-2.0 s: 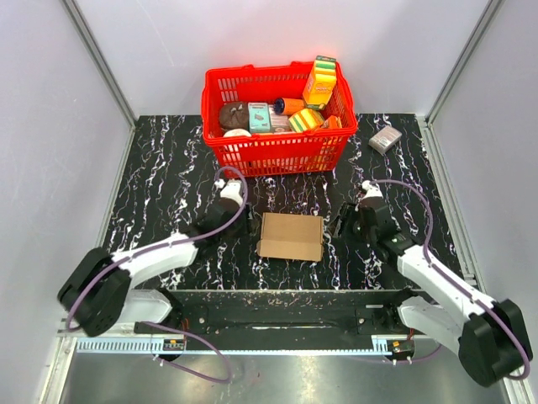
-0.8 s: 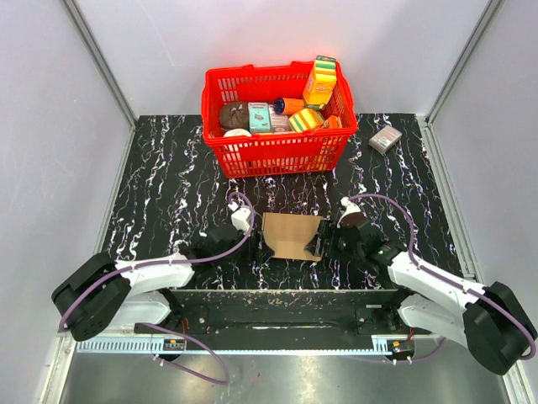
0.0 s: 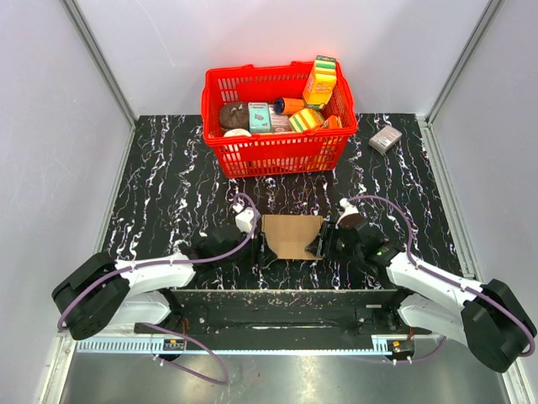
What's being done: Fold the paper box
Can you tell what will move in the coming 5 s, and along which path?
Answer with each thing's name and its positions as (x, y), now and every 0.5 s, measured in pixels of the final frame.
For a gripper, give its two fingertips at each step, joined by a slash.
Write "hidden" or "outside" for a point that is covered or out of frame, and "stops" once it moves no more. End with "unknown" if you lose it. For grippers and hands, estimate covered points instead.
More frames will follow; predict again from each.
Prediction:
right gripper: (305, 249)/(319, 257) (305, 249)/(319, 257) (306, 250)/(319, 258) (307, 251)/(320, 259) (307, 252)/(320, 259) (309, 253)/(321, 260) (311, 253)/(322, 261) (312, 253)/(323, 262) (313, 250)/(324, 259) (312, 226)/(322, 239) (308, 220)/(317, 231)

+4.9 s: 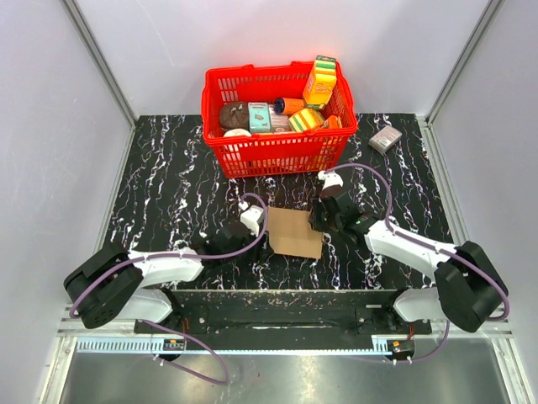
brown cardboard box: (295, 233) (294, 231) (294, 230) (294, 230) (294, 230) (295, 230) (293, 229) (291, 227) (290, 226) (289, 223) (288, 221)
left gripper: (273, 252)/(262, 259) (272, 251)/(262, 258) (272, 250)/(262, 257) (273, 249)/(264, 255) (273, 248)/(264, 255) (273, 248)/(265, 254) (271, 246)/(264, 252) (270, 241)/(263, 248) (268, 234)/(262, 243) (270, 230)/(264, 238) (263, 228)/(257, 236)

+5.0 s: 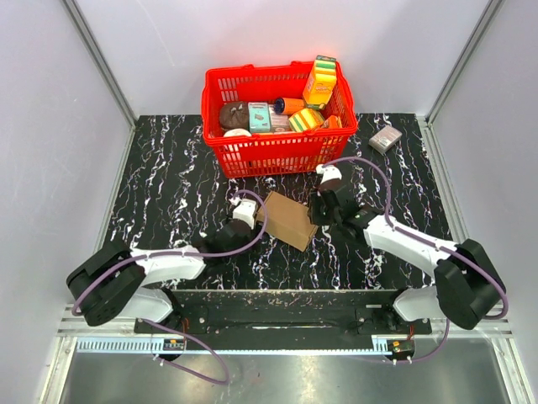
brown cardboard box: (288, 221) (290, 222) (291, 222) (292, 223) (292, 224) (292, 226) (295, 231) (296, 235) stops
left gripper: (262, 228)/(256, 236) (266, 231)/(260, 239) (272, 236)/(266, 245) (278, 241)/(271, 250) (280, 246)/(273, 254) (282, 250)/(275, 258) (285, 255)/(278, 263) (277, 255)/(270, 262) (260, 238)/(253, 244) (262, 224)/(256, 230) (274, 221)/(267, 227)
right gripper: (308, 215)/(317, 226) (315, 211)/(322, 220) (317, 208)/(324, 216) (318, 210)/(325, 217) (317, 220)/(323, 227) (315, 229)/(321, 238) (315, 237)/(321, 246) (319, 233)/(326, 242) (326, 214)/(332, 222) (322, 206)/(329, 213) (314, 209)/(320, 216)

